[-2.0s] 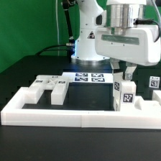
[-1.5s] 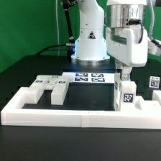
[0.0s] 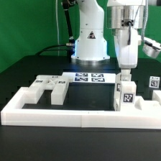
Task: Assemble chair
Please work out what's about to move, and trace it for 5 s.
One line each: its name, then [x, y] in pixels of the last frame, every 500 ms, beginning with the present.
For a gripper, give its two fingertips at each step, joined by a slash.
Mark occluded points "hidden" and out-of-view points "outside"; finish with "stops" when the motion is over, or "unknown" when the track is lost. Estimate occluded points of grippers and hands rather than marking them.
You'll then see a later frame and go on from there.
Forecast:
gripper: [123, 75]/[125, 81] [118, 75]/[129, 81] [113, 76]/[134, 81] [112, 77]/[133, 80] [117, 78]/[128, 79] [118, 77]/[126, 80] [122, 77]/[124, 80] [124, 77]/[123, 80] [126, 78]/[122, 80] [127, 75]/[125, 81] [121, 75]/[131, 81]

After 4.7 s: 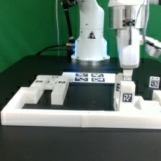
white chair leg: [127, 95] [127, 95] [127, 95] [127, 95] [128, 95] [127, 95] [128, 96] [120, 94] stops
gripper: [125, 75]/[128, 81] [119, 76]/[134, 82] [111, 77]/[135, 81] [111, 78]/[131, 80] [115, 78]/[126, 80] [116, 78]/[125, 80] [120, 77]/[123, 80] [123, 76]/[121, 79] [125, 75]/[120, 81] [132, 68]/[129, 74] [137, 71]/[135, 77]

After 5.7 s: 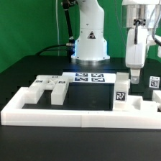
white chair leg: [122, 86] [122, 86] [122, 86] [122, 86] [122, 86] [122, 86] [122, 86] [122, 86] [117, 78] [110, 72] [101, 71]
white chair leg: [121, 95] [121, 95] [121, 95] [121, 95] [121, 95] [121, 95] [121, 95] [121, 95] [116, 86] [110, 79] [100, 79]
white chair seat: [135, 106] [135, 106] [135, 106] [135, 106] [135, 106] [135, 106] [135, 106] [135, 106] [132, 99] [128, 92] [120, 89]
gripper: [138, 75]/[136, 81] [141, 81]/[141, 88] [146, 91]/[147, 100] [144, 93]/[145, 101] [144, 91]/[146, 99] [142, 95]/[143, 103] [142, 96]/[144, 104] [142, 99]/[143, 104] [140, 96]/[141, 100] [131, 80]/[132, 83] [123, 80]/[124, 83]

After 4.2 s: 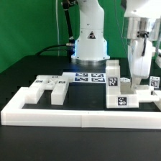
white chair leg: [113, 73] [109, 71] [96, 71] [87, 72] [91, 71] [93, 72] [96, 75] [95, 81] [91, 90] [93, 94] [94, 94]
white chair leg: [113, 80] [109, 78] [94, 79] [83, 79] [87, 78] [89, 78] [92, 81] [93, 87] [89, 99] [91, 104] [92, 105]
white chair seat: [129, 95] [127, 91] [115, 88] [107, 86] [111, 85] [113, 85] [117, 84] [118, 85] [111, 89] [111, 90] [112, 91]
gripper: [135, 87]/[136, 90] [131, 81]/[132, 84] [117, 78]/[118, 81] [102, 76]/[102, 79] [117, 75]/[118, 77] [112, 75]/[113, 77] [115, 75]/[116, 76] [114, 76]/[115, 78] [110, 76]/[110, 78] [107, 77]/[106, 81] [90, 78]/[88, 82]

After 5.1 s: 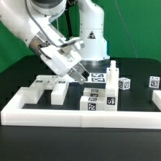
gripper: [87, 78]/[84, 82] [76, 76]/[72, 80] [67, 78]/[64, 81] [68, 77]/[67, 80] [65, 78]/[68, 79] [60, 78]/[65, 79] [50, 79]/[70, 78] [46, 81]/[71, 80] [45, 84]/[69, 83] [47, 87]/[71, 86] [46, 93]/[69, 93]

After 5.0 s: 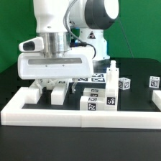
white chair backrest: [50, 87] [50, 87] [52, 87] [51, 87] [51, 85] [56, 70] [58, 66] [68, 62] [78, 58] [89, 54] [106, 48]
gripper: [46, 93]/[69, 93] [47, 96]/[70, 96] [55, 96]/[65, 96] [55, 96]/[65, 96] [54, 95]/[65, 95] [56, 79]/[67, 78] [57, 74]/[67, 74] [59, 72]/[66, 72] [65, 66]/[69, 67] [69, 62]/[71, 63] [81, 56]/[83, 57]

